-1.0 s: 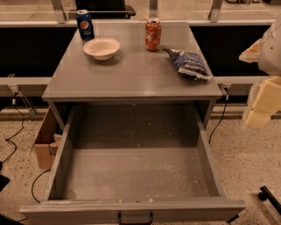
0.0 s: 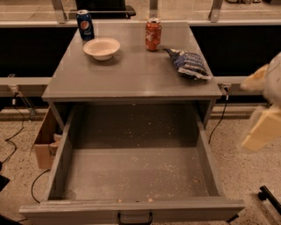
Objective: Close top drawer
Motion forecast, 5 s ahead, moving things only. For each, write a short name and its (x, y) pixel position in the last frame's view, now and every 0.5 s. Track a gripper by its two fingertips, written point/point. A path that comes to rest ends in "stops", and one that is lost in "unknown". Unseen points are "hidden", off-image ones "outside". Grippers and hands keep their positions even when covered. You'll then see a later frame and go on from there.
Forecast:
gray drawer with black handle: (133, 163) (133, 163) (133, 163) (133, 163) (133, 163) (133, 163) (133, 161) (133, 158) (133, 148) (133, 144) (133, 138)
white robot gripper with tan fingers: (241, 86)/(241, 148) (234, 146)/(234, 175) (229, 218)/(233, 223) outside outside outside outside outside (165, 222)/(169, 223) (166, 205)/(167, 211) (170, 189)/(171, 194)

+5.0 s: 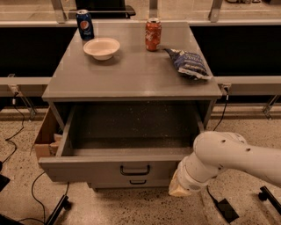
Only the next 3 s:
gray drawer with black handle: (133, 138) (133, 136) (133, 127) (133, 120) (133, 115) stops
white robot gripper with tan fingers: (170, 189)/(171, 194) (170, 187)/(171, 192) (172, 177)/(174, 182) (175, 163)/(177, 168) (180, 146)/(182, 151) (177, 150)/(179, 155) (175, 153)/(177, 159)

